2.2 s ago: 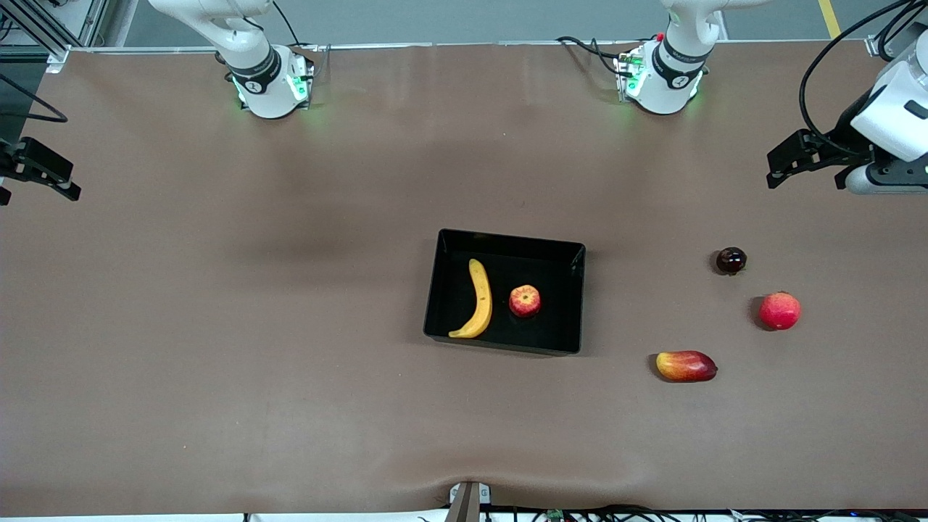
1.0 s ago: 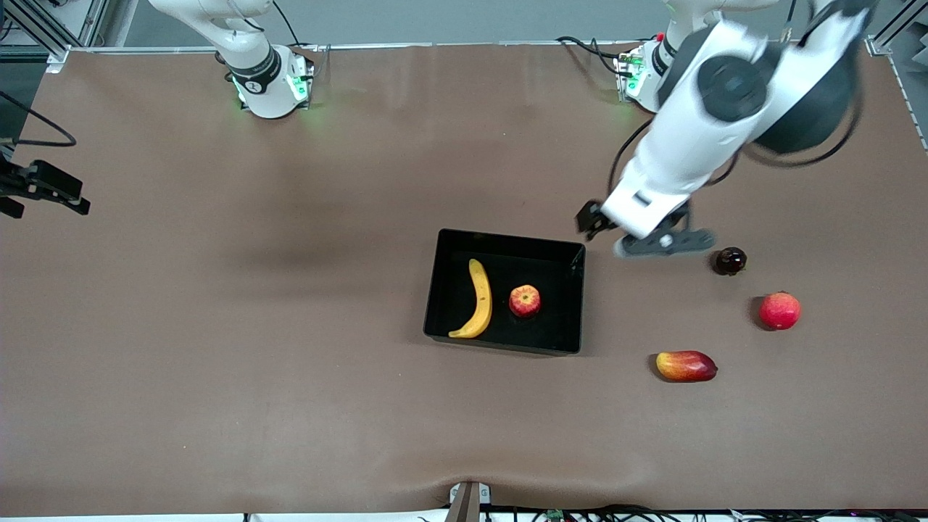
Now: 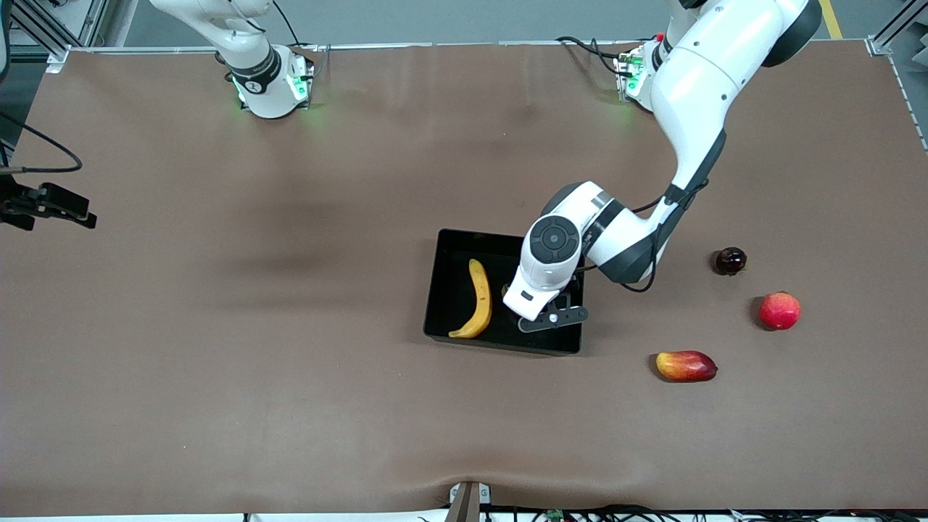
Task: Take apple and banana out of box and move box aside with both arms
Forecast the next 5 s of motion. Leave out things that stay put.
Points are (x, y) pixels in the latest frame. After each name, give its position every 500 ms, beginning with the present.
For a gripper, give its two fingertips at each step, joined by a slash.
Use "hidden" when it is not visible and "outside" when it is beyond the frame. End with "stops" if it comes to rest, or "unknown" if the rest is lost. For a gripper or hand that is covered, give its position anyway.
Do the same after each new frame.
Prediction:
red-yellow apple: hidden hidden hidden hidden (656, 300) (705, 303) (700, 297) hidden (700, 297) stops
robot's left gripper: (517, 300)/(557, 292) (506, 309)/(544, 301) (513, 310)/(536, 306) (533, 314)/(557, 310) (651, 324)/(678, 320) (697, 320)/(720, 317) (691, 314)/(717, 311) (657, 318)/(703, 312) (516, 276)/(560, 278) (464, 287)/(502, 292) (455, 293)/(492, 299)
robot's right gripper: (36, 223)/(93, 221) (61, 246)/(112, 246) (55, 252)/(107, 251) (51, 252)/(104, 252) (86, 264)/(135, 263) (116, 275)/(165, 269) (107, 278)/(155, 274) (131, 271)/(176, 267) (155, 269)/(198, 268) (164, 268)/(208, 268) (181, 265)/(225, 266)

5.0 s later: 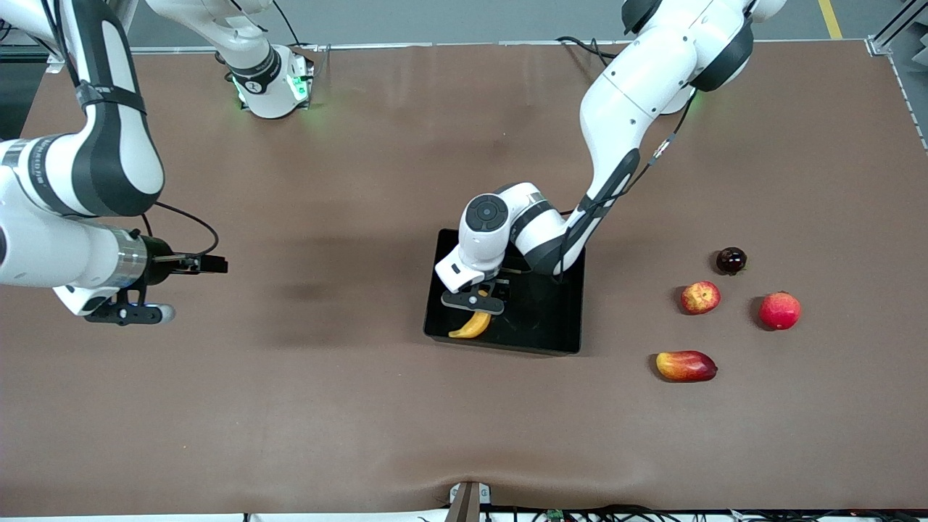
yellow banana: (477, 302) (464, 300) (464, 299) (508, 314) (647, 343) (693, 354) (725, 362) (755, 370) stops
black rectangular box: (506, 291) (506, 291) (505, 293) (505, 295) (505, 296) (502, 303) (500, 312) (495, 320) (428, 309) (361, 299) (298, 289)
robot's left gripper: (456, 293)/(493, 299) (461, 295)/(479, 298) (470, 301)/(476, 302) (507, 311)/(507, 311) (654, 344)/(654, 344) (769, 360)/(769, 360) (749, 369)/(753, 368) (743, 365)/(776, 358) (804, 345)/(858, 336) (841, 275)/(905, 266) (813, 264)/(874, 261)
robot's right gripper: (180, 265)/(224, 266) (193, 261)/(236, 262) (215, 258)/(256, 261) (239, 258)/(281, 259) (325, 267)/(367, 271) (388, 283)/(426, 290) (417, 287)/(437, 292) (425, 297)/(428, 298) (390, 299)/(392, 300) (288, 287)/(290, 288) (182, 279)/(184, 280)

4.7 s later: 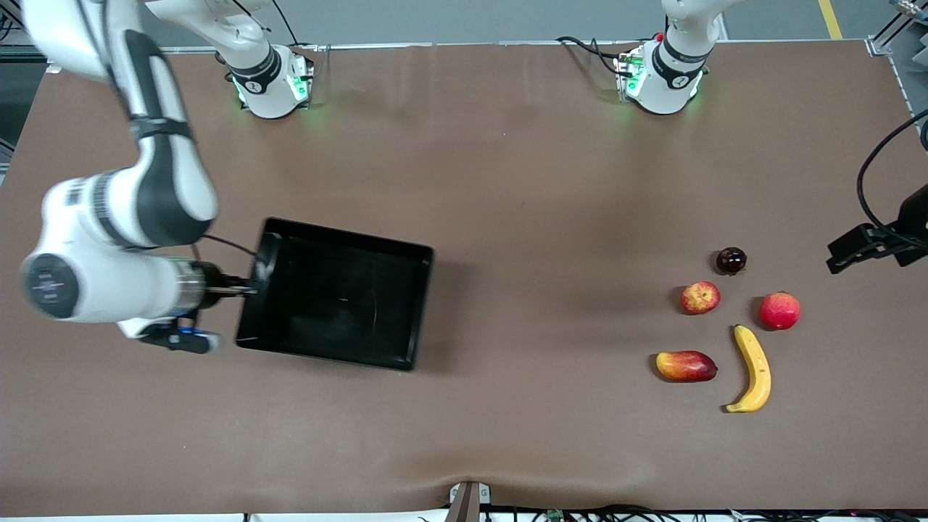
black rectangular box: (335, 294) (275, 286) (215, 277) stops
robot's left gripper: (833, 269)/(896, 261) (799, 259)/(860, 256) (788, 236)/(847, 233) (798, 220)/(859, 218) (801, 199)/(863, 198) (803, 189)/(867, 189) (782, 178)/(846, 181) (781, 171)/(845, 174) (779, 175)/(844, 178) (769, 176)/(834, 181) (768, 176)/(833, 181)
robot's right gripper: (249, 284)/(252, 284) (159, 278)/(161, 278) (133, 278)/(135, 277) (138, 277)/(144, 277) (102, 292)/(133, 287) outside/(45, 308) outside/(28, 303) outside/(7, 303) outside/(25, 247) (5, 221)/(66, 206) (24, 203)/(83, 195)

